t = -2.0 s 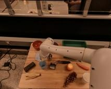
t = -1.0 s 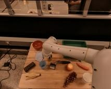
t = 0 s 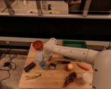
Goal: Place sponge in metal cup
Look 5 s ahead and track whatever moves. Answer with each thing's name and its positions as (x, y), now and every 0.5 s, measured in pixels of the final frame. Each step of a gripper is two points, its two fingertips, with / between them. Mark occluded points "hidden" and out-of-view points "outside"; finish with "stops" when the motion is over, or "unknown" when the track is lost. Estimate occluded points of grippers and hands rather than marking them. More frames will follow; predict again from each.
robot's right gripper: (44, 58)/(43, 58) (44, 58)/(44, 57) (46, 59)/(45, 58) (44, 60)/(44, 59) (41, 57)/(40, 57) (40, 55)/(40, 55) (44, 54)/(43, 54) (46, 55)/(46, 55) (46, 57)/(46, 56) (46, 57)/(45, 57) (46, 59)/(45, 56)

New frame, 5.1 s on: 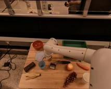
robot's right gripper: (47, 59)/(45, 55) (48, 62)/(43, 53) stops

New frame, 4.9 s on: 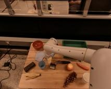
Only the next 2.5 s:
robot's right gripper: (48, 62)/(43, 52) (48, 62)/(43, 52) (48, 62)/(43, 52) (49, 61)/(44, 51) (50, 59)/(45, 48) (54, 55)/(50, 44)

